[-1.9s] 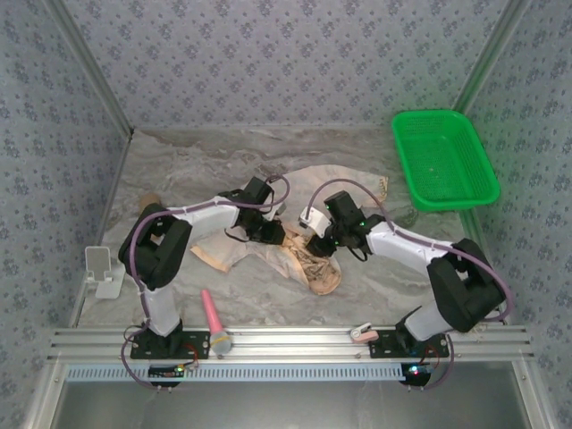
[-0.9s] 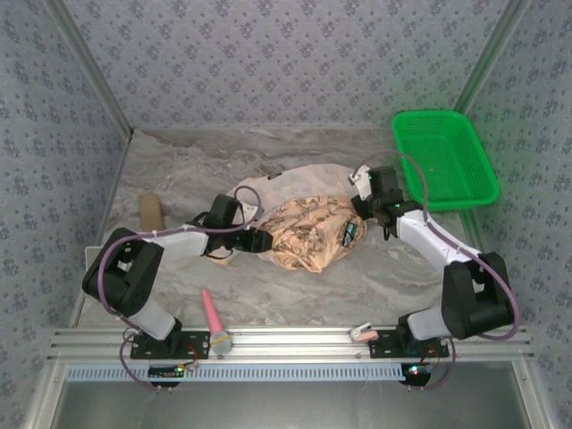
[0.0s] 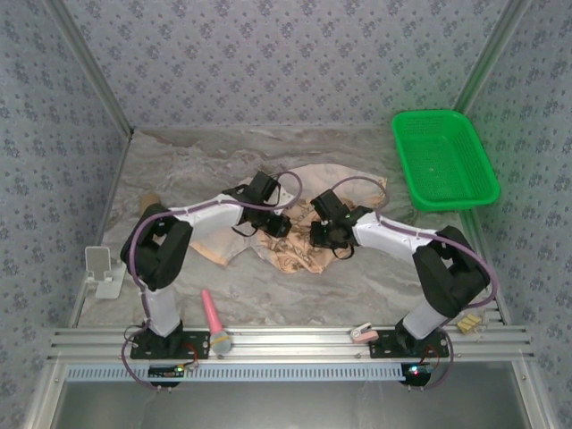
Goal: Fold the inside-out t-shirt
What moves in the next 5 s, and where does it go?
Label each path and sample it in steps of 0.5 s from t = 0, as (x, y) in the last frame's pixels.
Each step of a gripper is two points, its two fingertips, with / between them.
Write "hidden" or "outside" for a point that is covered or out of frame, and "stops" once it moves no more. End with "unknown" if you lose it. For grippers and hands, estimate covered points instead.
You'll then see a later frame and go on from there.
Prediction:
peach patterned t-shirt: (291, 219) (290, 214) (289, 214) (288, 214) (281, 217) (272, 222) (273, 223) (277, 224) (276, 228) (277, 230) (285, 220)
robot's left gripper: (287, 230)/(288, 230) (264, 206)/(265, 206) (270, 217)/(282, 221) (272, 222)/(276, 224) (232, 165)/(233, 164) (225, 216)/(236, 211) (234, 214)/(251, 214) (237, 200)/(237, 200) (229, 219)/(238, 216) (250, 206)/(263, 203) (262, 211)/(262, 211)
robot's right gripper: (315, 240)/(320, 240) (360, 225)/(361, 225) (324, 224)/(338, 224) (311, 237)/(312, 237) (317, 216)/(317, 216) (309, 275)/(307, 266) (279, 237)/(284, 222) (286, 202)/(287, 202) (310, 250)/(310, 250) (290, 228)/(292, 211) (294, 215)/(294, 214)

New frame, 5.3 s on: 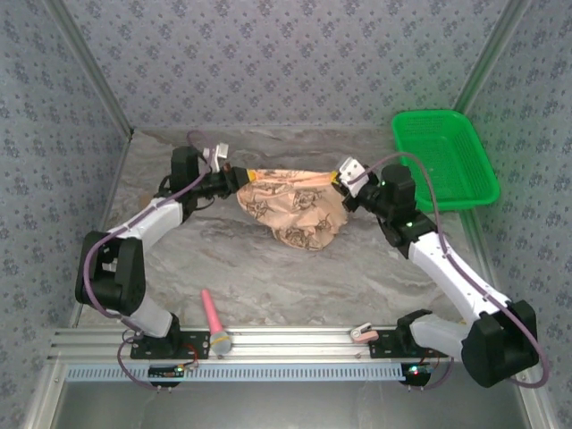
peach patterned t-shirt: (296, 206) (283, 220) (287, 219) (292, 217) (286, 222) (286, 219) (286, 215) (285, 224) (287, 231) stops
robot's left gripper: (253, 177)/(253, 177) (248, 220)/(257, 215) (260, 228)/(264, 227) (253, 190)/(253, 190) (247, 220)/(256, 216) (263, 234)/(273, 232) (264, 231)/(264, 231) (247, 213)/(248, 213) (242, 230)/(254, 227) (258, 254)/(259, 254) (248, 258)/(258, 257)
robot's right gripper: (333, 176)/(333, 175) (317, 223)/(324, 209) (290, 240)/(291, 236) (319, 192)/(319, 191) (304, 239)/(306, 224) (288, 243)/(289, 236) (296, 220)/(296, 219) (284, 251)/(282, 241) (293, 256)/(294, 241) (291, 246)/(291, 246) (292, 248)/(294, 235)

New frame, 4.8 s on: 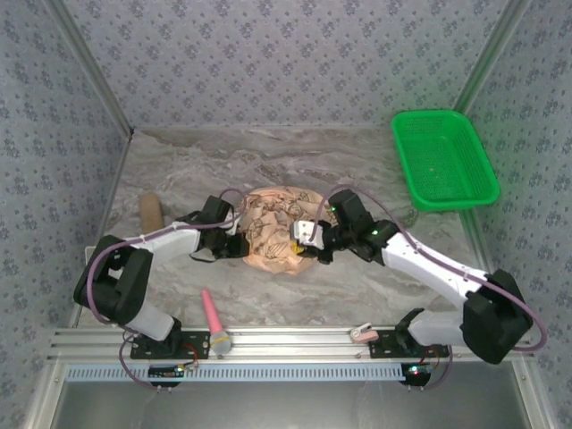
robot's left gripper: (247, 252)/(248, 252) (250, 229)/(262, 228) (263, 212)/(274, 210) (267, 215)/(267, 215) (258, 218)/(268, 216) (257, 217)/(268, 214) (265, 222)/(276, 222) (265, 221)/(275, 222) (272, 213)/(282, 214) (272, 212)/(284, 213) (272, 217)/(284, 219)
robot's right gripper: (293, 249)/(293, 248) (288, 213)/(295, 207) (284, 217)/(293, 217) (286, 217)/(295, 217) (288, 215)/(289, 215) (281, 205)/(281, 205) (301, 201)/(301, 201) (304, 183)/(305, 183) (337, 218)/(346, 219) (331, 218)/(347, 222) (325, 215)/(330, 217)

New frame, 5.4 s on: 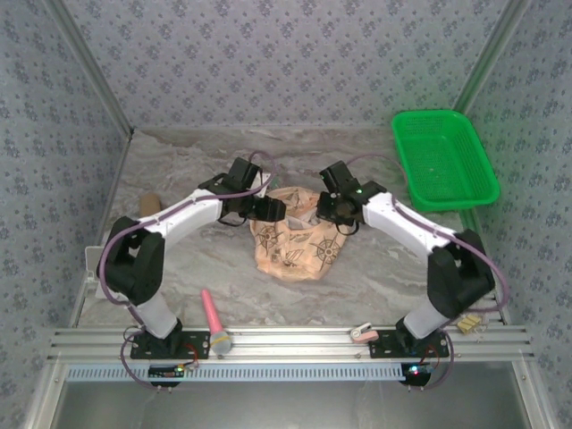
peach patterned t-shirt: (297, 233) (297, 233) (297, 233) (298, 232) (298, 233) (298, 233) (299, 230) (302, 227) (301, 214) (294, 158) (326, 165)
robot's left gripper: (270, 214)/(283, 215) (270, 215)/(283, 216) (267, 221)/(280, 221) (266, 221)/(280, 221) (289, 199)/(302, 204) (296, 203)/(311, 209) (268, 183)/(285, 186) (249, 201)/(265, 202) (266, 218)/(266, 217) (256, 87)/(256, 87) (242, 113)/(242, 114)
robot's right gripper: (323, 212)/(329, 214) (324, 218)/(337, 224) (323, 213)/(331, 217) (327, 204)/(327, 204) (322, 200)/(323, 200) (323, 206)/(323, 206) (335, 199)/(335, 198) (345, 190)/(345, 190) (343, 177)/(343, 177) (353, 80)/(353, 80) (389, 99)/(389, 99)

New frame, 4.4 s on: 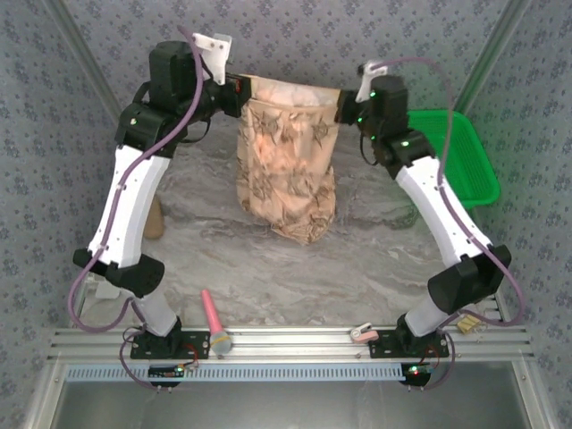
peach patterned t-shirt: (288, 156) (320, 164) (291, 167) (246, 168) (202, 170) (206, 179) (206, 174) (207, 174) (238, 168) (273, 159) (296, 151)
robot's left gripper: (250, 83)/(250, 83) (242, 124)/(242, 125) (246, 76)/(246, 76) (205, 32)/(206, 32) (249, 167)/(250, 167) (244, 184)/(244, 184) (248, 174)/(248, 174) (247, 175)/(247, 175) (240, 154)/(240, 154) (244, 108)/(244, 108) (260, 94)/(260, 94)
robot's right gripper: (344, 94)/(345, 94) (382, 111)/(383, 111) (363, 72)/(364, 72) (383, 11)/(384, 11) (332, 154)/(337, 153) (276, 243)/(293, 238) (247, 215)/(263, 216) (245, 223)/(253, 227) (292, 177)/(293, 177) (335, 91)/(336, 91) (368, 82)/(368, 82)

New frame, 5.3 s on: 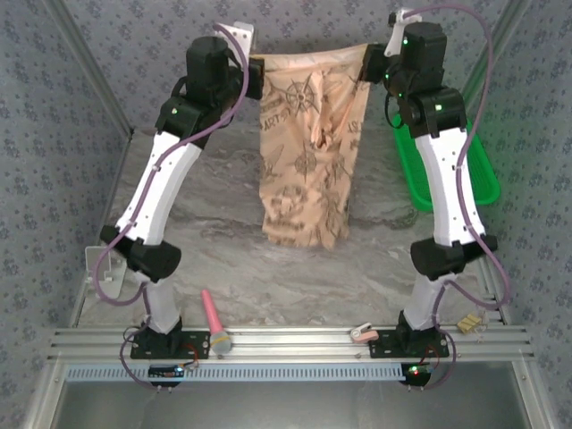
peach patterned t-shirt: (309, 146) (310, 170) (311, 194) (312, 206) (311, 211) (311, 211) (312, 214) stops
robot's left gripper: (258, 61)/(258, 61) (258, 67)/(258, 67) (241, 261)/(256, 263) (259, 244)/(276, 250) (241, 239)/(262, 237) (273, 253)/(276, 253) (245, 262)/(258, 258) (229, 231)/(242, 224) (224, 234)/(237, 227) (247, 239)/(259, 235) (257, 234)/(269, 231)
robot's right gripper: (372, 50)/(372, 50) (381, 73)/(382, 73) (351, 267)/(363, 269) (334, 232)/(348, 231) (329, 242)/(347, 239) (323, 267)/(325, 267) (303, 258)/(319, 254) (264, 250)/(277, 242) (249, 298)/(253, 292) (282, 254)/(295, 244) (264, 293)/(267, 288)

